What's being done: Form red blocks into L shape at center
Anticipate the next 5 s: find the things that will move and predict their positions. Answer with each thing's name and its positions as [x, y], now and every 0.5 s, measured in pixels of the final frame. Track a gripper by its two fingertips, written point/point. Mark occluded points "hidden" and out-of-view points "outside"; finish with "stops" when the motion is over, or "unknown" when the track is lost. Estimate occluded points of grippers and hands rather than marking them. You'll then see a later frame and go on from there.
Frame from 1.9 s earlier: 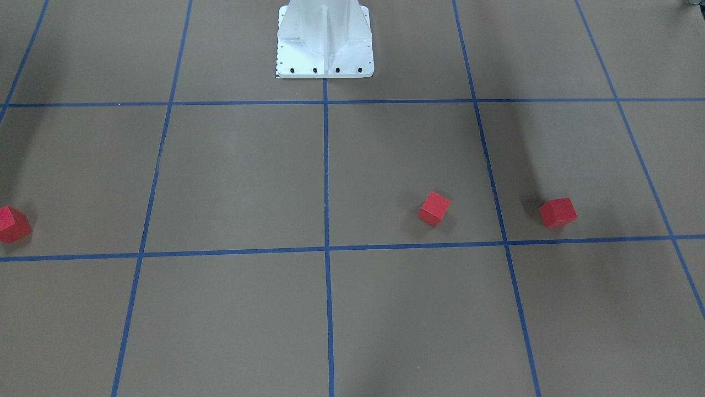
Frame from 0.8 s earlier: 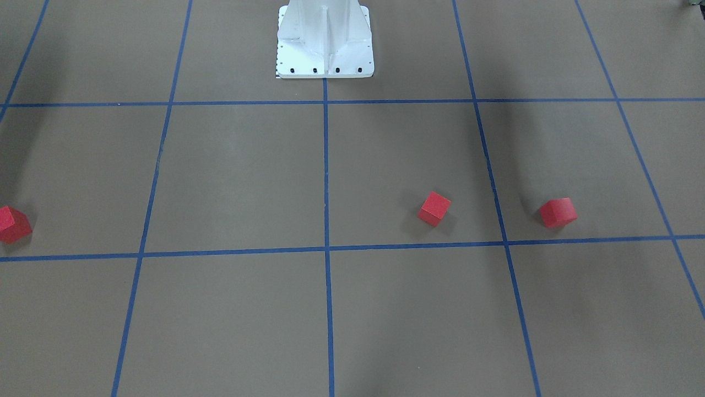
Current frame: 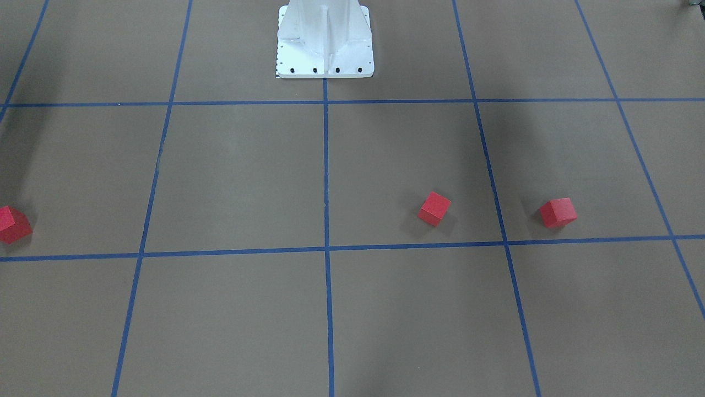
red block: [12, 224] [12, 224] [12, 224] [12, 225] [13, 225] [16, 226] [49, 219] [143, 194] [226, 172] [261, 168] [296, 163]
robot's right gripper: outside outside outside [8, 222]/outside [20, 219]/outside [20, 222]/outside [29, 229]/[3, 240] [115, 208]/[89, 214] [246, 172]/[222, 173] [320, 162]/[298, 162] [333, 163]/[311, 163]

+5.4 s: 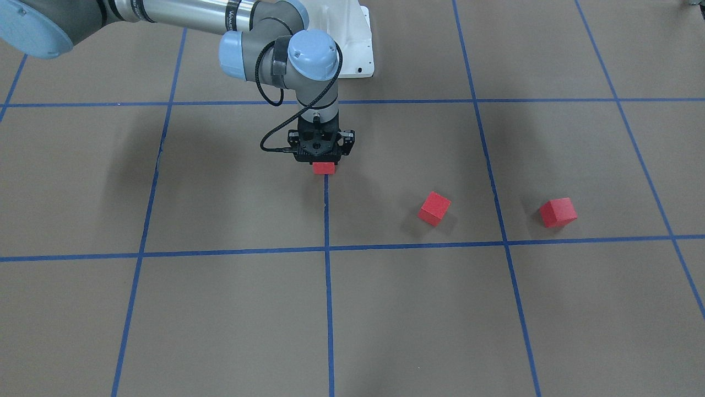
robot's left gripper: outside outside outside outside [670, 190]/[623, 174] [535, 191]/[495, 172] [483, 201]/[446, 184] [455, 215]/[418, 199] [455, 218]/[419, 203] [451, 214]/[420, 202] [430, 210]/[409, 203]
robot's right gripper: [334, 163]/[312, 163] [334, 163]/[312, 163] [342, 161]/[307, 161] [332, 175]/[292, 175] [225, 230]/[175, 235] [46, 247]/outside outside outside stops

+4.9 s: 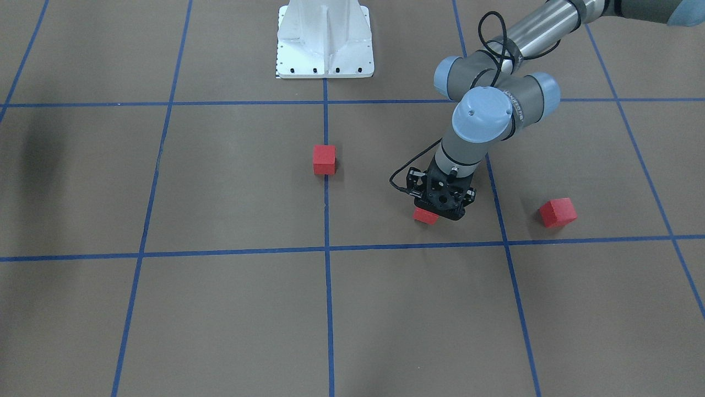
red block: [427, 208] [377, 196] [345, 187] [332, 182] [323, 179] stops
robot's left gripper: [438, 211]/[417, 203] [391, 198]/[368, 193] [337, 182]/[315, 181] stops

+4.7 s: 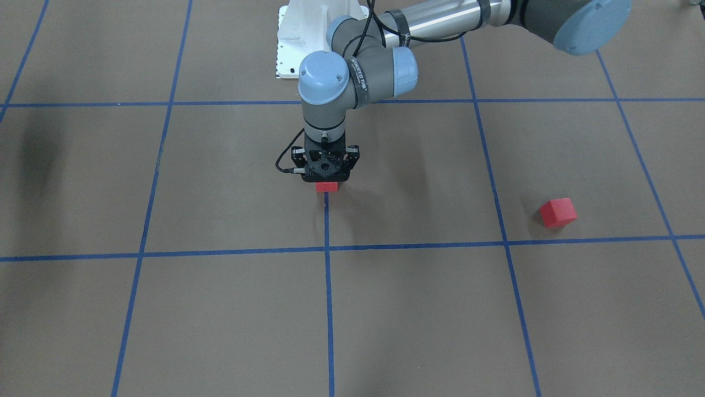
robot's left gripper: [336, 177]/[315, 177] [336, 177]/[314, 177] [341, 176]/[308, 176] [344, 172]/[305, 171] [435, 175]/[394, 165] [568, 192]/[526, 181] [588, 203]/[549, 190] [596, 206]/[557, 203] [597, 215]/[558, 217] [590, 215]/[552, 216] [584, 212]/[546, 213]

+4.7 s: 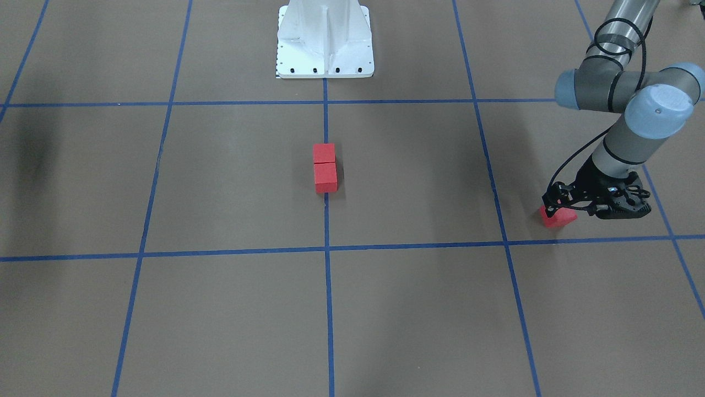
red block: [557, 212] [557, 212] [556, 212] [549, 214] [541, 216] [501, 212] [467, 203] [450, 185] [434, 167] [414, 161] [393, 163]
robot's left gripper: [586, 214]/[548, 215] [581, 211]/[544, 212] [575, 211]/[542, 211] [566, 212]/[543, 212] [550, 217]/[527, 215] [505, 219]/[481, 212] [473, 207]/[449, 197] [458, 190]/[436, 177] [451, 176]/[431, 161] [418, 154]/[406, 134] [397, 166]/[391, 145]

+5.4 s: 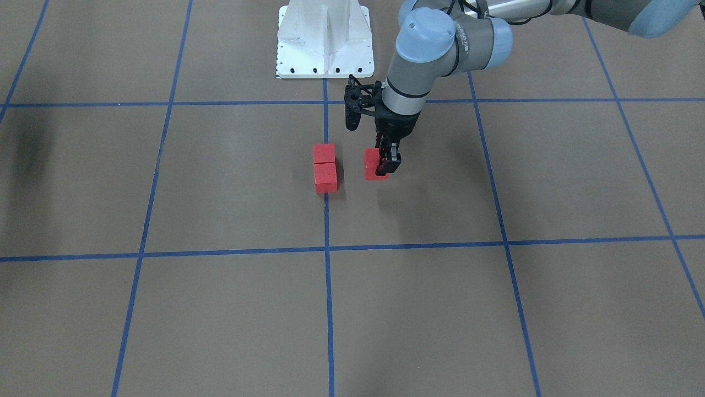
red block: [376, 164] [365, 170] [355, 176] [351, 174] [349, 171] [348, 172] stops
robot's left gripper: [380, 175]/[378, 156] [366, 184]/[365, 165] [356, 187]/[355, 168] [353, 183]/[352, 165] [351, 181]/[350, 162] [351, 181]/[350, 162] [350, 183]/[348, 164] stops

